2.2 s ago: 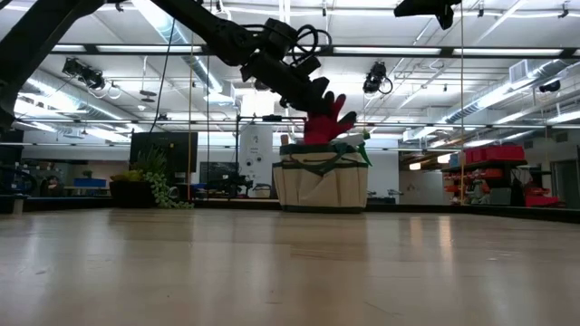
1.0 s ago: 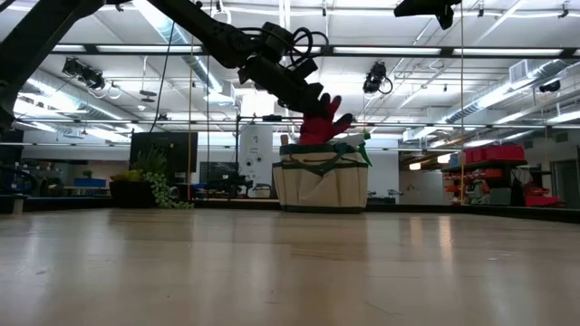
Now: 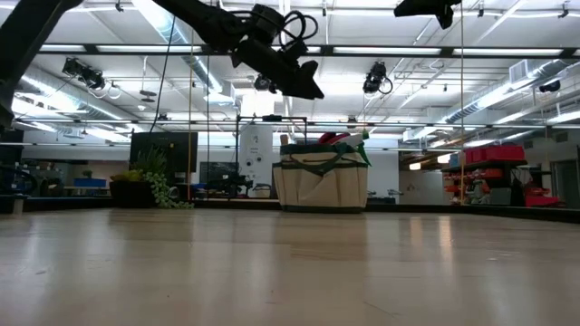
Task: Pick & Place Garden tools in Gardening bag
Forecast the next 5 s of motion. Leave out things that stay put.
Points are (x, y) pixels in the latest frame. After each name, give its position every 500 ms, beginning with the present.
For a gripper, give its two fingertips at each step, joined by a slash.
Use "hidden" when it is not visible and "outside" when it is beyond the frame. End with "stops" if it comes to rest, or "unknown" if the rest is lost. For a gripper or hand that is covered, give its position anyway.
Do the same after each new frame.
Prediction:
robot's left gripper: (315, 98)/(324, 97) (319, 69)/(323, 66) (322, 45)/(323, 45) (327, 42)/(327, 42) (326, 39)/(326, 39) (333, 29)/(333, 29) (330, 67)/(330, 67) (311, 66)/(311, 66) (233, 20)/(233, 19) (191, 0)/(191, 0) (160, 12)/(160, 12)

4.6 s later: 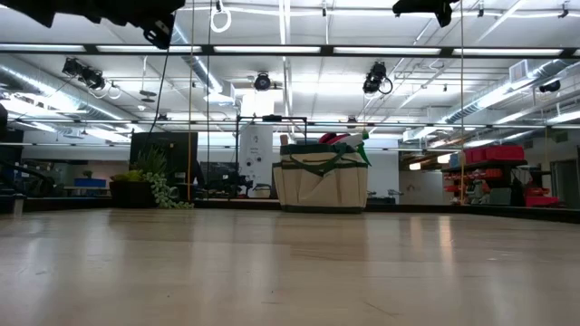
robot's left gripper: (183, 0)/outside (159, 16)/(159, 16) (148, 34)/(148, 34) (139, 39)/(139, 39) (139, 44)/(138, 44) (140, 55)/(140, 55) (144, 63)/(144, 63) (143, 76)/(143, 76) (145, 73)/(142, 71) stops

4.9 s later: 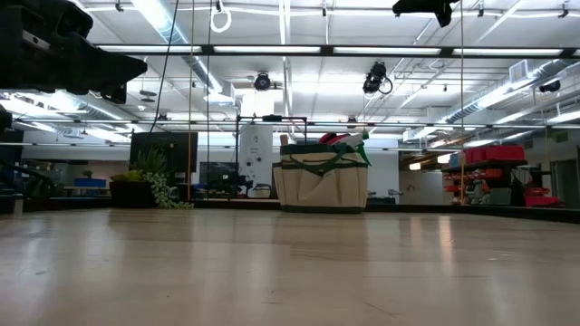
robot's right gripper: (393, 10)/(393, 10) (393, 10)/(393, 10) outside outside outside outside outside outside (467, 10)/(467, 10) (463, 30)/(463, 30) (464, 66)/(464, 66)

